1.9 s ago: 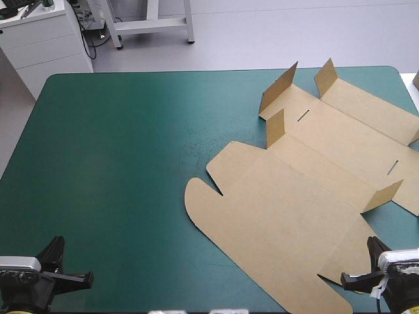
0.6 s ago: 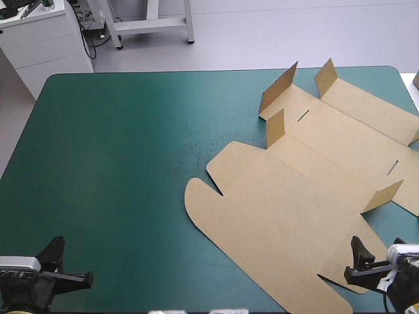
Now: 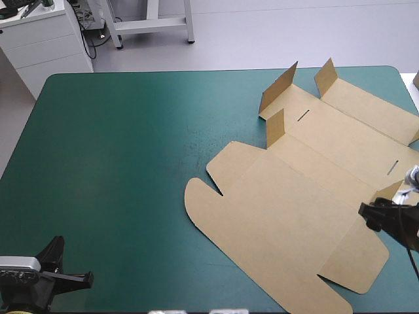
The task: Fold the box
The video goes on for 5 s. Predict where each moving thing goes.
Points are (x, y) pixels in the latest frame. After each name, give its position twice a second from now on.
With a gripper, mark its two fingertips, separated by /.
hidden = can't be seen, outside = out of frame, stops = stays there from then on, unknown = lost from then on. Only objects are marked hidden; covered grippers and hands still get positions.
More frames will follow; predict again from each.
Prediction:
brown cardboard box: (314, 186) (314, 186) (314, 186) (314, 186) (314, 186) (315, 186) (302, 180) (286, 173) (250, 185) (235, 194) (226, 200)
right gripper: (371, 207)/(401, 217) (375, 174)/(403, 199) (390, 173)/(413, 202) (393, 182)/(418, 209) (382, 183)/(406, 206) (382, 192)/(390, 199) (361, 170)/(365, 172) (333, 140)/(338, 140) (282, 136)/(286, 133) (251, 138)/(253, 134) (225, 141)/(225, 136)

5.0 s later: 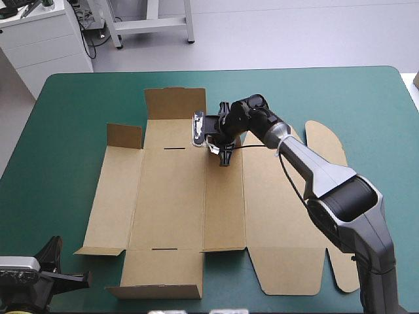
brown cardboard box: (225, 200) (226, 200) (226, 200) (226, 200) (226, 200) (226, 200) (226, 200) (226, 200) (226, 200) (236, 199) (237, 199)
left gripper: (54, 237)/(60, 237) (54, 237)/(60, 237) (54, 237)/(60, 237) (53, 237)/(61, 237) (43, 237)/(70, 236) (33, 231)/(77, 230) (31, 203)/(73, 202) (70, 195)/(88, 197) (104, 205)/(99, 212) (135, 212)/(130, 216) (139, 206)/(133, 211)
right gripper: (224, 141)/(225, 136) (220, 141)/(223, 130) (223, 133)/(231, 118) (276, 114)/(287, 98) (334, 156)/(354, 141) (348, 210)/(372, 200) (350, 235)/(375, 226) (341, 236)/(369, 228) stops

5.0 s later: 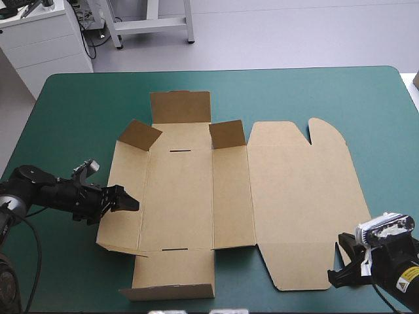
brown cardboard box: (237, 199) (238, 199) (241, 197) (221, 184) (227, 192) (235, 196) (239, 196) (234, 195) (231, 200) (235, 223) (238, 218)
left gripper: (139, 205)/(133, 211) (139, 216)/(134, 220) (132, 220)/(128, 223) (107, 182)/(104, 185) (141, 147)/(138, 145) (172, 128)/(171, 123) (183, 121)/(182, 115) (179, 121)/(179, 116) (172, 130)/(171, 124) (175, 148)/(175, 142) (185, 138)/(185, 133)
right gripper: (340, 235)/(369, 228) (340, 235)/(369, 228) (340, 240)/(368, 232) (340, 241)/(367, 234) (340, 246)/(352, 243) (339, 248)/(345, 246) stops

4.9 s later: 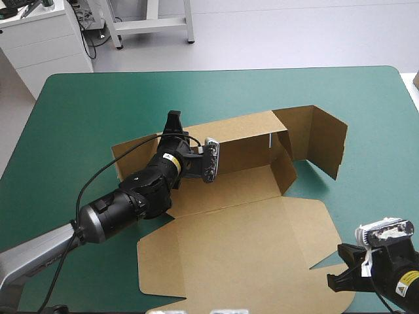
brown cardboard box: (238, 218) (238, 218) (238, 218) (238, 218) (243, 220) (245, 222) (245, 222) (246, 222) (244, 221) stops
left gripper: (184, 137)/(184, 132) (189, 139)/(189, 134) (190, 140)/(191, 134) (189, 140)/(190, 134) (195, 144)/(196, 138) (198, 147)/(200, 141) (198, 147)/(200, 141) (199, 148)/(200, 142) (195, 142)/(196, 136) stops
right gripper: (338, 245)/(344, 243) (338, 245)/(344, 243) (340, 227)/(345, 225) (338, 189)/(343, 186) (333, 133)/(336, 130) (328, 119)/(330, 115) (327, 126)/(329, 123) (325, 136)/(327, 132) (328, 140)/(330, 136) (324, 147)/(326, 143) (318, 156)/(319, 152)

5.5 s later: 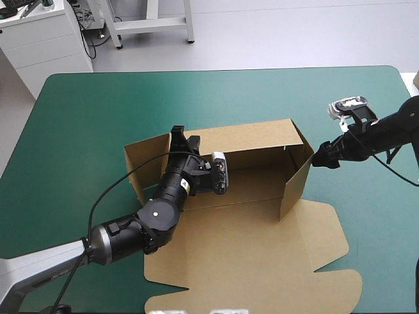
brown cardboard box: (242, 220) (242, 220) (242, 220) (242, 220) (242, 219) (243, 215) (243, 210) (240, 205) (242, 210) (243, 215) (244, 217)
left gripper: (194, 141)/(195, 135) (194, 141)/(195, 135) (194, 141)/(195, 135) (194, 141)/(195, 135) (194, 141)/(195, 135) (193, 140)/(193, 134) (190, 139)/(190, 133) (187, 138)/(187, 132) (191, 139)/(191, 133) (194, 141)/(195, 135) (195, 141)/(196, 135)
right gripper: (312, 164)/(313, 160) (302, 175)/(301, 170) (298, 177)/(297, 171) (294, 184)/(292, 179) (280, 187)/(278, 181) (273, 178)/(271, 172) (271, 166)/(269, 161) (272, 158)/(271, 153) (269, 162)/(268, 157) (265, 166)/(265, 161) (276, 164)/(283, 160)

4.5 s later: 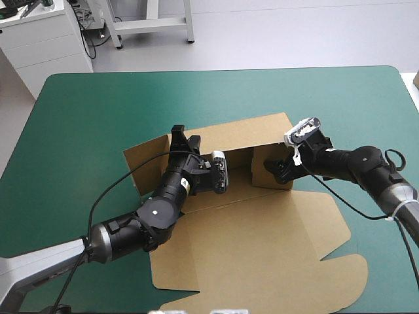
brown cardboard box: (244, 215) (244, 217) (245, 219) (244, 218) (245, 217) (249, 207) (251, 201) (251, 201) (251, 201) (251, 201) (256, 213)
left gripper: (194, 141)/(195, 135) (195, 141)/(196, 135) (196, 141)/(197, 135) (195, 143)/(196, 133) (199, 160)/(202, 128) (215, 187)/(219, 163) (226, 199)/(229, 187) (181, 140)/(183, 134) (114, 109)/(114, 105) (92, 161)/(92, 157) (94, 160)/(94, 155)
right gripper: (265, 167)/(264, 162) (276, 164)/(284, 160) (288, 161)/(304, 158) (289, 160)/(296, 158) (289, 157)/(295, 155) (291, 145)/(297, 143) (292, 137)/(298, 135) (292, 137)/(298, 135) (292, 137)/(298, 135) (292, 137)/(298, 135) (301, 141)/(307, 139)

